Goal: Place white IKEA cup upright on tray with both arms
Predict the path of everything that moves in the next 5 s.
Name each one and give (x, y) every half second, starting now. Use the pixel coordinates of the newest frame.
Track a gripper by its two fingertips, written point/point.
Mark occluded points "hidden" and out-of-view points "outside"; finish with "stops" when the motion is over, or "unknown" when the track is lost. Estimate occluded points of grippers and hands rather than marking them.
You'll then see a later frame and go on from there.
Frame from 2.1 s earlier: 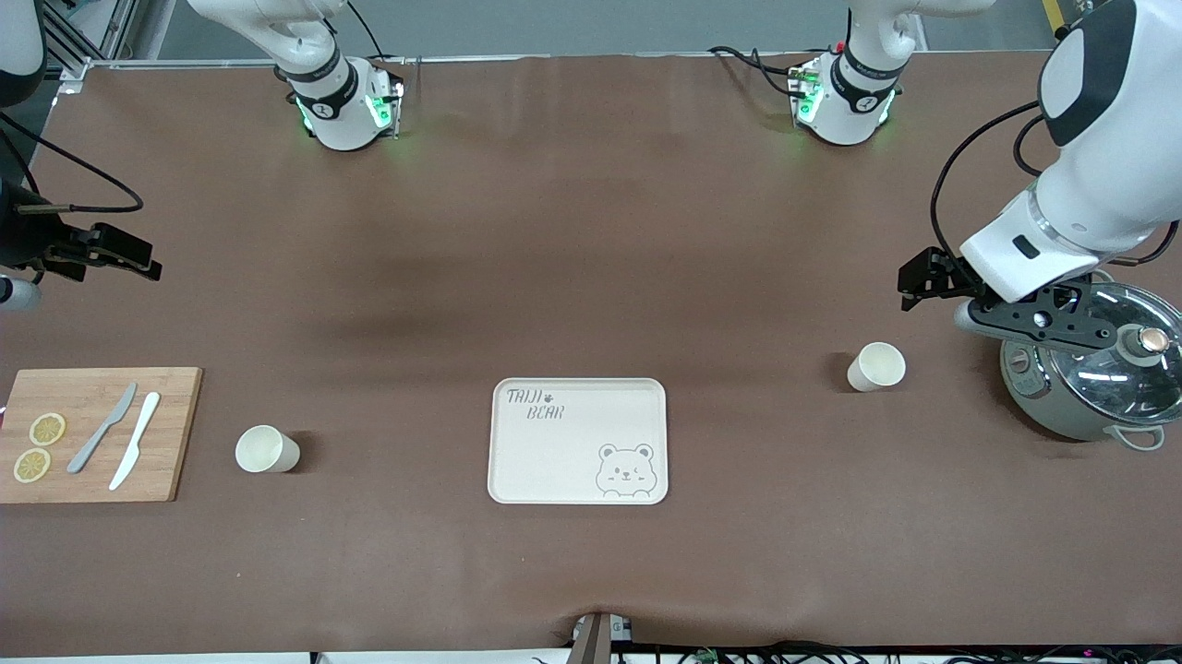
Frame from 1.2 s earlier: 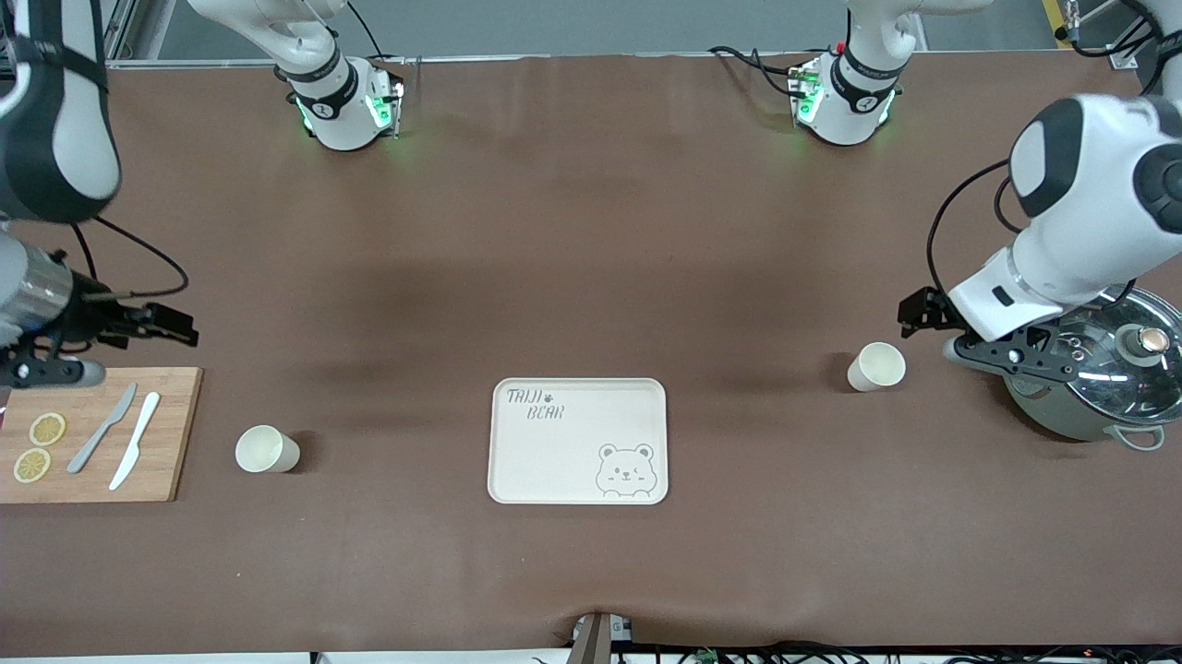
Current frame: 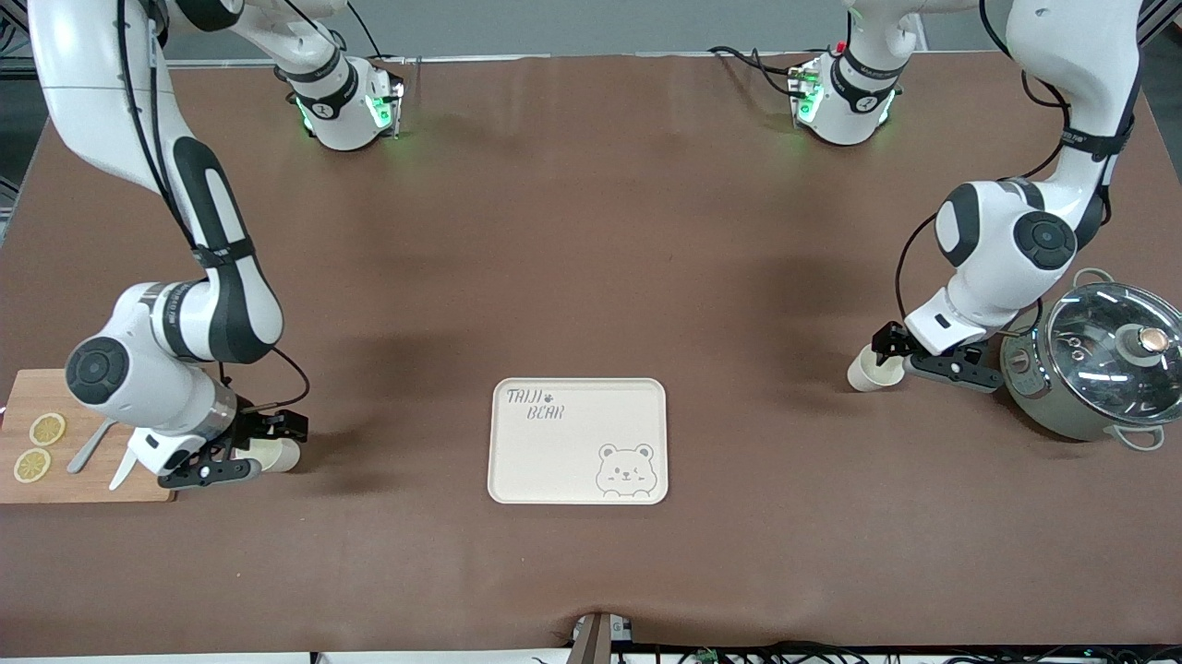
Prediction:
white cup: (266, 450) (266, 450) (266, 450) (273, 454) (316, 453) (372, 450) (433, 439) (488, 428) (512, 431) (517, 436) (517, 439)
white cup: (875, 367) (875, 367) (875, 367) (839, 381) (772, 392) (697, 401) (641, 415) (628, 429) stops
robot's left gripper: (880, 363)/(932, 377) (871, 371)/(922, 385) (875, 383)/(904, 390) (854, 395)/(857, 395) (797, 397)/(799, 397) (719, 402)/(722, 402) (655, 416)/(658, 415) (642, 427)/(645, 427) (642, 438)/(645, 437) stops
robot's right gripper: (250, 444)/(302, 436) (264, 441)/(314, 434) (281, 445)/(303, 440) (287, 448)/(289, 447) (309, 454)/(311, 454) (376, 447)/(378, 446) (445, 431)/(447, 431) (498, 419)/(500, 419) (527, 431)/(529, 431) (530, 433)/(531, 433) (528, 430)/(547, 430)

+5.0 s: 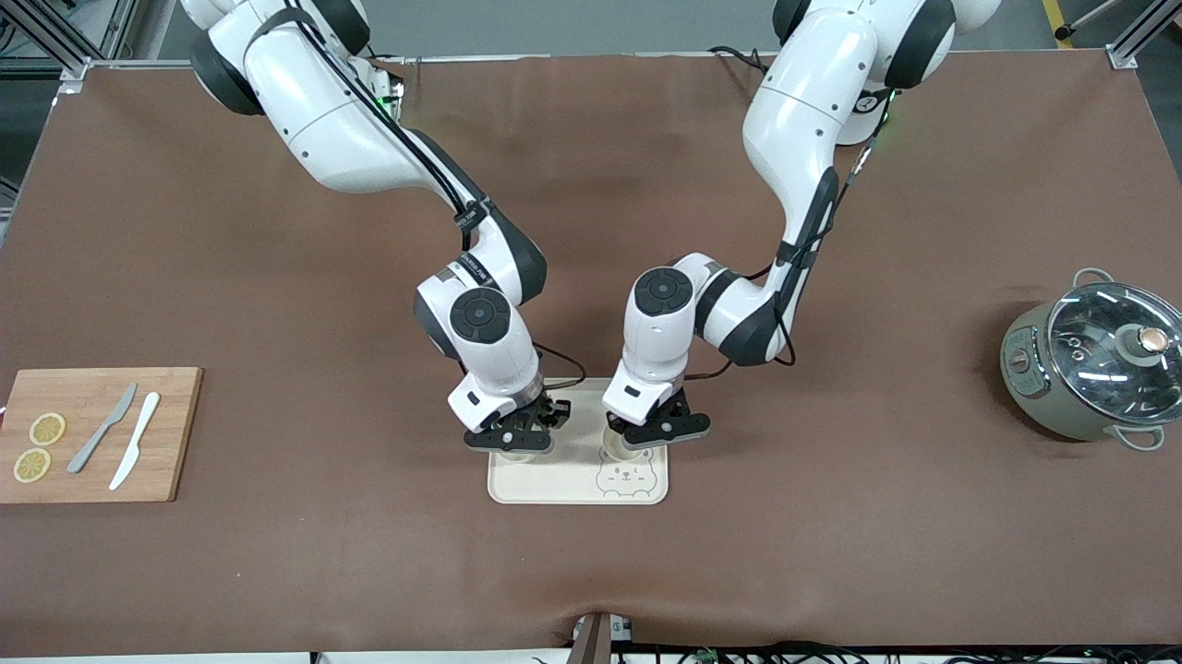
robot's left gripper: (639, 442)/(645, 441) (622, 446)/(663, 437) (649, 436)/(704, 424) (748, 443)/(810, 439) (882, 439)/(949, 447) (926, 405)/(995, 415) (944, 346)/(1014, 356) (942, 296)/(1011, 306) (950, 266)/(1021, 277) (954, 263)/(1027, 275) (973, 263)/(1050, 275)
robot's right gripper: (529, 430)/(546, 430) (513, 435)/(562, 436) (476, 447)/(529, 451) (381, 459)/(440, 460) (284, 444)/(347, 444) (193, 415)/(260, 413) (101, 374)/(172, 371) (61, 322)/(135, 319) (76, 270)/(146, 268) stops

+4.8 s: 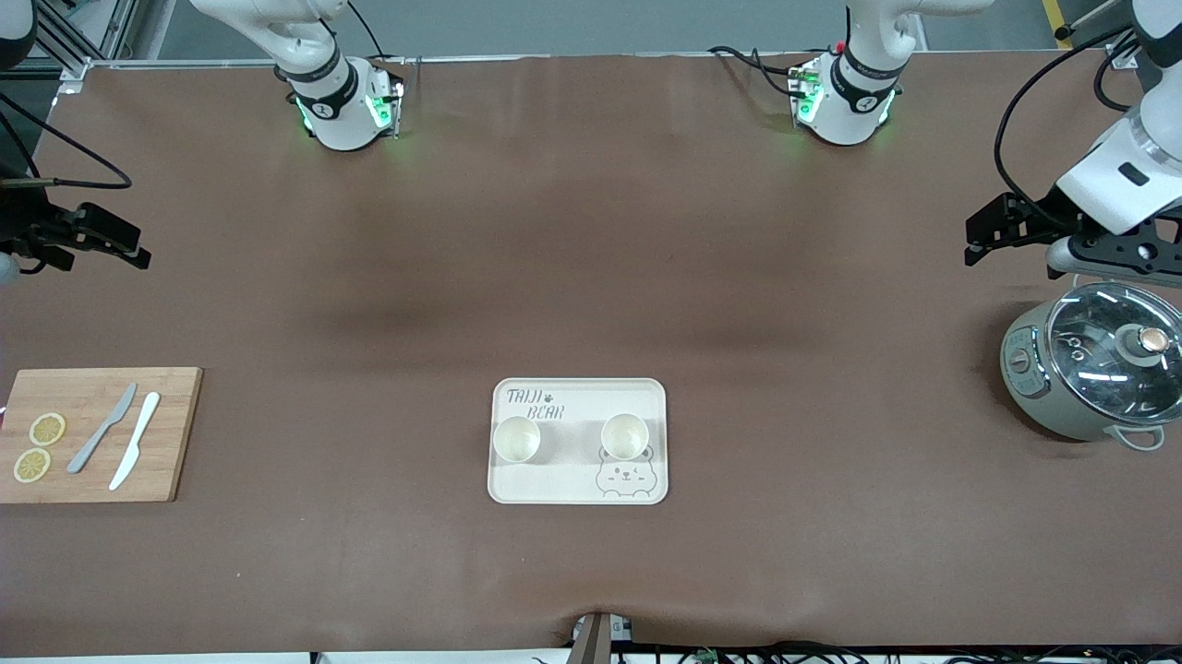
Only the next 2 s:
robot's right gripper: (77, 265)/(147, 263) (81, 266)/(151, 264) (91, 270)/(161, 268) (92, 276)/(163, 273) (97, 278)/(167, 275)

